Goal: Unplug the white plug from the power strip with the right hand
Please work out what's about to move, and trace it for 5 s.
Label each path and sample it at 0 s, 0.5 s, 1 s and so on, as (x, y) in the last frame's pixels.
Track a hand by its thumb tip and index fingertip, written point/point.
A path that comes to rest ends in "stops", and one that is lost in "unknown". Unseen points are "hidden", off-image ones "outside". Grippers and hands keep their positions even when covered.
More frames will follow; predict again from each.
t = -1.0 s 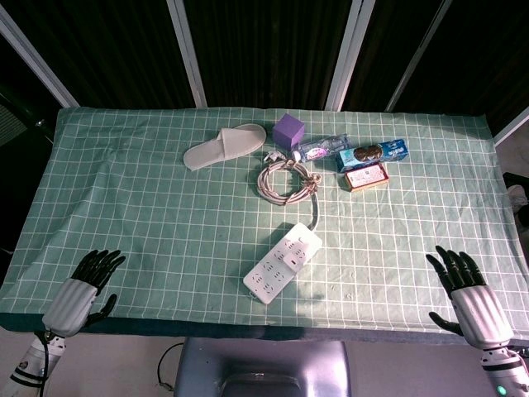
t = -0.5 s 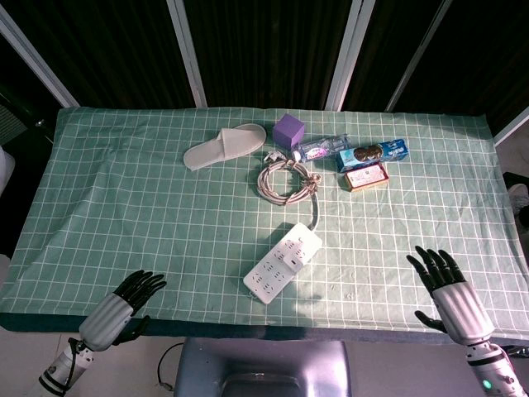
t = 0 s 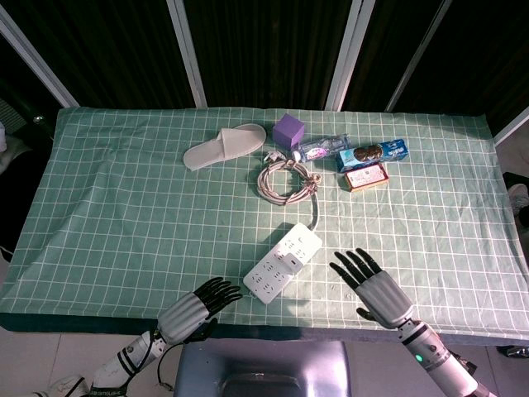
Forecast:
left robot hand: (216, 319)/(242, 296) (247, 308)/(272, 286) (255, 309)/(280, 289) (256, 313)/(283, 293) (257, 313)/(283, 294) (258, 313)/(283, 294) (258, 313)/(283, 295) (258, 315)/(283, 296) stops
right robot hand: (357, 309)/(330, 264) (327, 301)/(297, 258) (315, 294)/(286, 252) (303, 283)/(276, 251) (298, 277)/(280, 256) (297, 275)/(280, 258) (297, 275)/(280, 258) (298, 275)/(282, 259) (301, 275)/(285, 258) (311, 275)/(295, 257) (336, 276)/(321, 260)

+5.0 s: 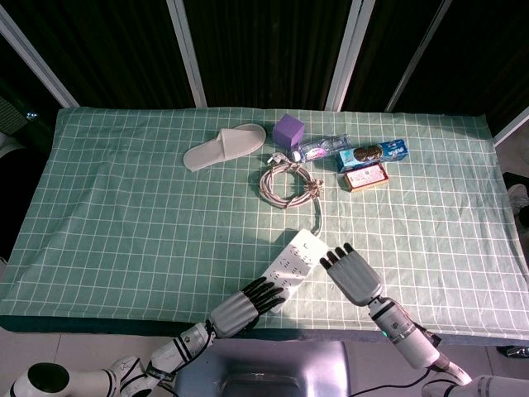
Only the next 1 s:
left robot hand: (259, 317)/(285, 299) (254, 309)/(279, 289) (232, 293)/(255, 269)
right robot hand: (336, 276)/(321, 260) (360, 282)/(355, 267) (367, 289)/(348, 251)

